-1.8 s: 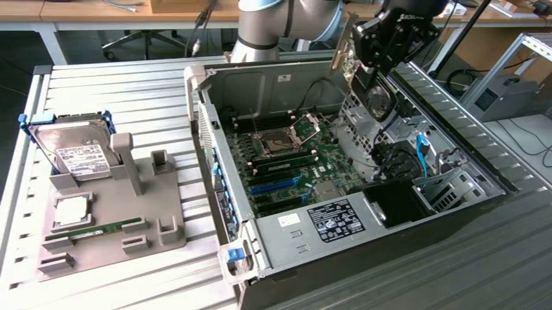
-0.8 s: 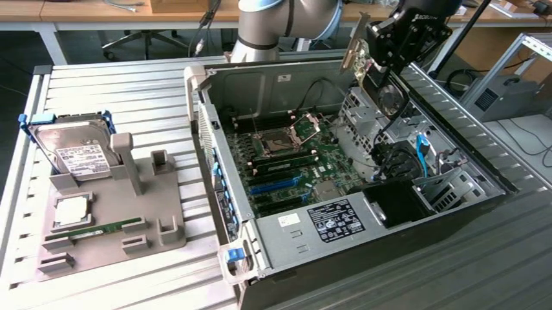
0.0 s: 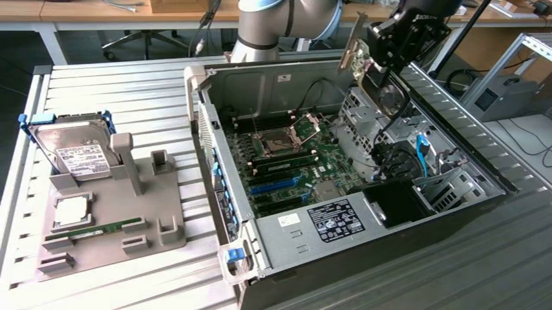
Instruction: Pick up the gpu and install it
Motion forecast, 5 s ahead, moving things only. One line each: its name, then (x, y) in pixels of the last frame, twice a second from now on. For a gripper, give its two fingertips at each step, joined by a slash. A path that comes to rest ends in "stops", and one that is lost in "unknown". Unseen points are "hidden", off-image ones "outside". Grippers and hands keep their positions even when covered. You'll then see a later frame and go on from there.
green graphics card with black fan: (376, 77) (375, 77) (373, 77) (372, 77) (371, 77) (370, 77) (368, 79) (367, 80) stops

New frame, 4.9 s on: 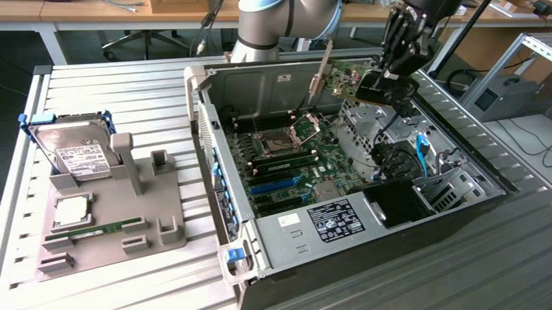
green graphics card with black fan: (365, 82) (364, 83) (364, 84) (363, 85) (362, 87) (362, 87) (359, 88) (354, 88) (349, 89) (342, 89) (334, 90)
gripper: (380, 77)/(382, 84) (379, 77)/(382, 84) (379, 77)/(383, 84) (378, 78)/(384, 85) (378, 78)/(384, 85) (377, 78)/(383, 85) (373, 78)/(378, 85) (368, 79)/(374, 86) (364, 79)/(369, 87) (357, 80)/(362, 87) (349, 81)/(354, 88)

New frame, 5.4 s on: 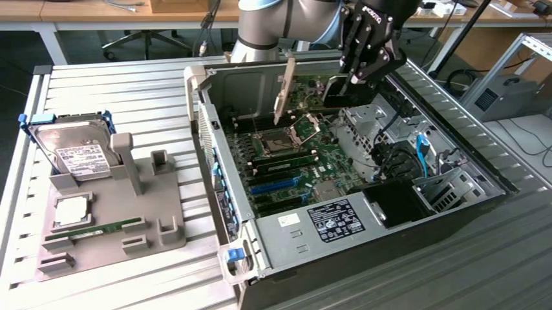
green graphics card with black fan: (328, 91) (324, 91) (322, 92) (318, 98) (315, 105) (311, 110) (309, 114) (307, 117) (304, 121) stops
gripper: (342, 81)/(347, 89) (339, 82)/(344, 89) (339, 82)/(343, 89) (335, 88)/(339, 95) (330, 95)/(334, 103) (328, 100)/(332, 107) (326, 103)/(330, 111) (322, 109)/(326, 116) (321, 111)/(325, 118) stops

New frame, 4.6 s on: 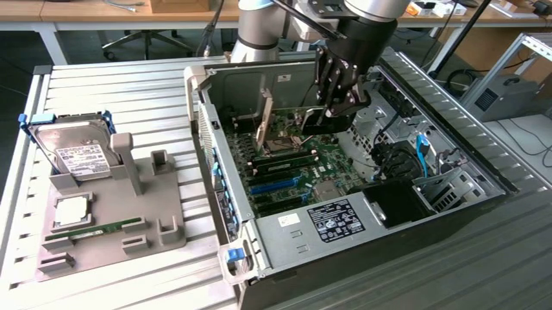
green graphics card with black fan: (304, 122) (302, 125) (301, 127) (299, 130) (297, 135) (295, 139) (293, 143) (293, 145) (292, 147) stops
gripper: (320, 112)/(324, 120) (319, 114)/(323, 122) (317, 117)/(321, 125) (316, 120)/(320, 128) (314, 124)/(318, 132) (312, 128)/(315, 136) (309, 132)/(313, 139) (308, 131)/(311, 139) (309, 134)/(312, 142) (310, 137)/(313, 145) (308, 138)/(312, 147)

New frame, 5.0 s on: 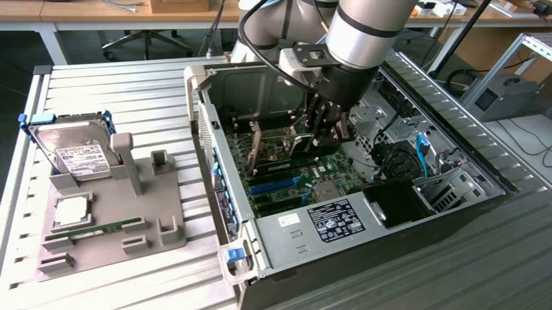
green graphics card with black fan: (292, 150) (290, 152) (289, 154) (288, 156) (287, 158) (285, 160) (284, 161) (284, 163) (285, 164) stops
gripper: (308, 138)/(312, 147) (306, 140)/(310, 148) (306, 141)/(309, 149) (304, 144)/(308, 152) (303, 145)/(306, 153) (301, 147)/(305, 155) (300, 150)/(303, 158) (299, 151)/(303, 159) (300, 152)/(304, 161) (299, 154)/(303, 162) (298, 157)/(302, 165)

